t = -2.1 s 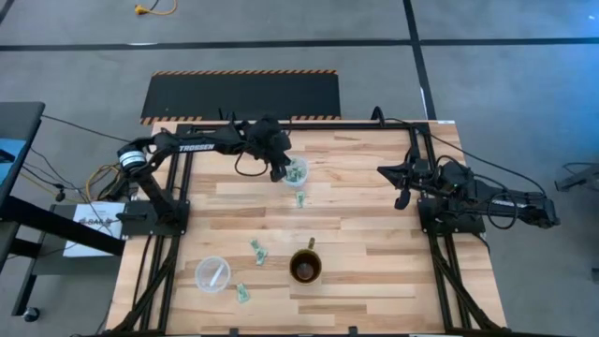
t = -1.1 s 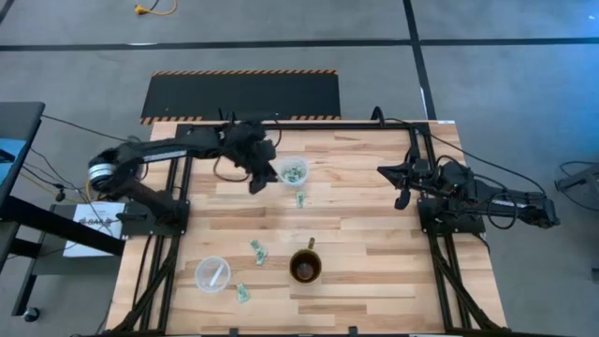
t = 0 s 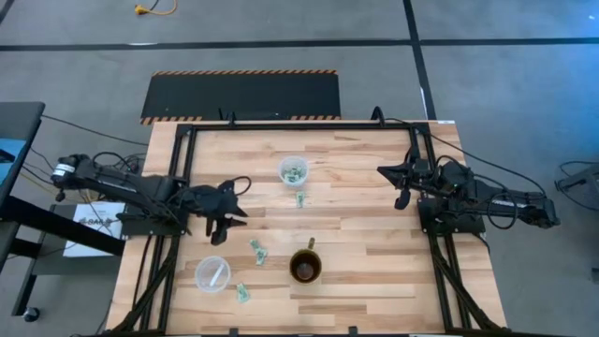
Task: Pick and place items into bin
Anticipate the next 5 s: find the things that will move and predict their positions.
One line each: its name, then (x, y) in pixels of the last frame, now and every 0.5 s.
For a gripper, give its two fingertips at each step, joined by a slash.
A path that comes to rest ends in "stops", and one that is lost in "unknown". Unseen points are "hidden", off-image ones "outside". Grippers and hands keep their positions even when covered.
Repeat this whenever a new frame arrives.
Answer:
robot's left gripper: (248, 217)/(247, 224) (251, 225)/(250, 232) (256, 228)/(255, 235) (258, 233)/(255, 239) (260, 238)/(257, 245) (258, 237)/(256, 243) (258, 235)/(254, 246) (254, 238)/(249, 248) stops

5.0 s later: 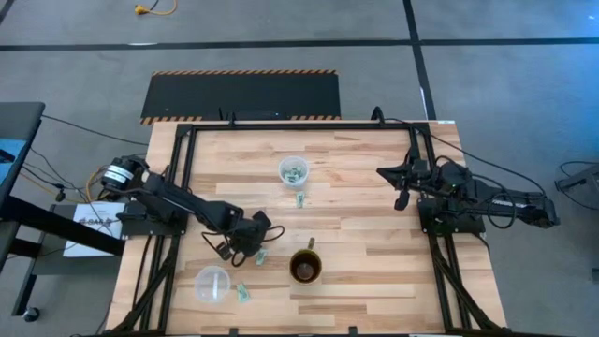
small green packet: hidden hidden hidden hidden (222, 255) hidden hidden (217, 282) stops
robot's left gripper: (257, 240)/(250, 246) (254, 244)/(251, 246) (260, 243)/(260, 244) (249, 241)/(249, 241) (218, 261)/(218, 261) (210, 282)/(210, 282) (211, 282)/(212, 286) (223, 269)/(223, 275) (246, 231)/(247, 237) (260, 241)/(261, 246) (264, 257)/(264, 263)

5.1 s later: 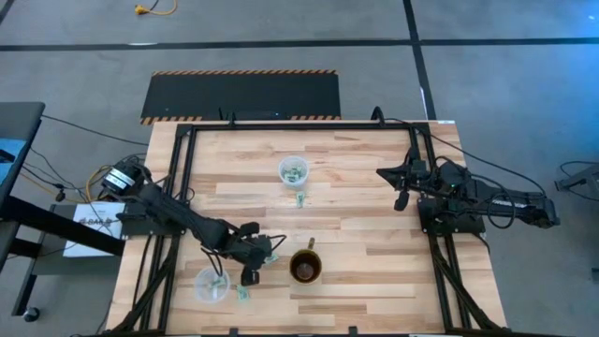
small green packet: (271, 259) (271, 259) (271, 259) (271, 259) (272, 259) hidden hidden (241, 249) (214, 264) (215, 273) (217, 280)
robot's left gripper: (265, 256)/(265, 262) (266, 249)/(267, 261) (266, 253)/(268, 265) (265, 247)/(268, 259) (265, 239)/(267, 249) (269, 244)/(269, 244) (266, 236)/(266, 236) (244, 244)/(244, 244) (203, 269)/(203, 269) (198, 283)/(198, 283) (203, 280)/(203, 281)

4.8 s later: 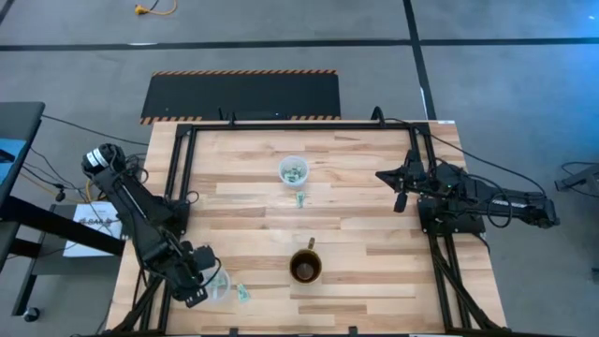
clear plastic cup with white strip: (212, 285) (212, 285) (212, 284) (210, 282) hidden hidden hidden hidden hidden hidden (214, 246)
small green packet: (216, 282) (216, 282) (216, 281) (214, 279) hidden hidden hidden hidden hidden hidden (220, 245)
small green packet: (216, 279) (217, 283) (218, 283) (216, 280) hidden hidden hidden hidden hidden hidden (220, 249)
robot's left gripper: (201, 282)/(201, 282) (203, 276)/(206, 282) (211, 270)/(212, 275) (213, 269)/(213, 271) (215, 248)/(215, 249) (221, 236)/(221, 237) (226, 238)/(226, 239) (251, 274)/(250, 276) (250, 287)/(249, 287) (248, 288)/(247, 289) (245, 296)/(238, 304)

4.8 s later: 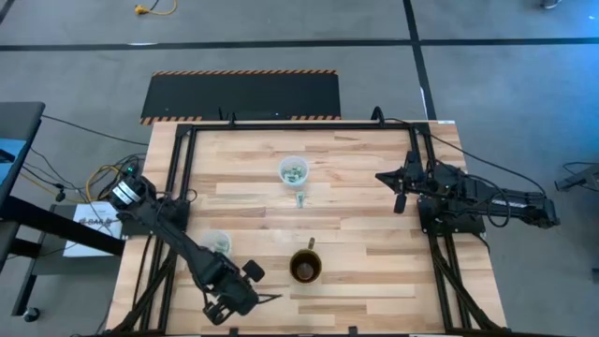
robot's left gripper: (244, 298)/(241, 302) (247, 292)/(237, 300) (247, 284)/(237, 292) (249, 285)/(241, 291) (249, 288)/(249, 288) (253, 279)/(253, 279) (219, 232)/(219, 232) (216, 248)/(217, 249) (216, 242)/(217, 249) (240, 203)/(241, 210) (256, 165)/(258, 171)

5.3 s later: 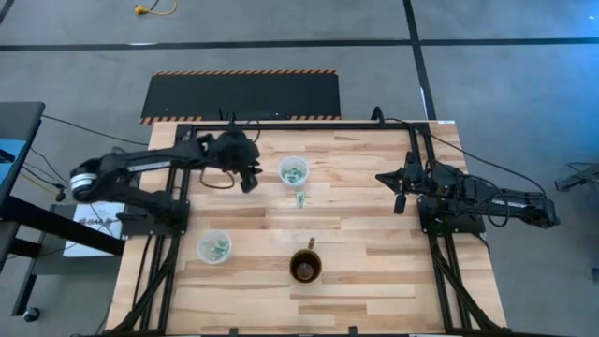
clear plastic cup of green packets: (294, 171) (294, 171) (297, 171) (306, 170) (311, 169) (320, 167) stops
robot's left gripper: (260, 164)/(262, 170) (272, 173)/(273, 175) (283, 177)/(283, 178) (293, 175)/(293, 175) (297, 175)/(297, 175) (307, 175)/(307, 175) (309, 182)/(309, 183) (296, 194)/(295, 196) (302, 193)/(294, 201) (305, 197)/(295, 203) (303, 197)/(294, 204)

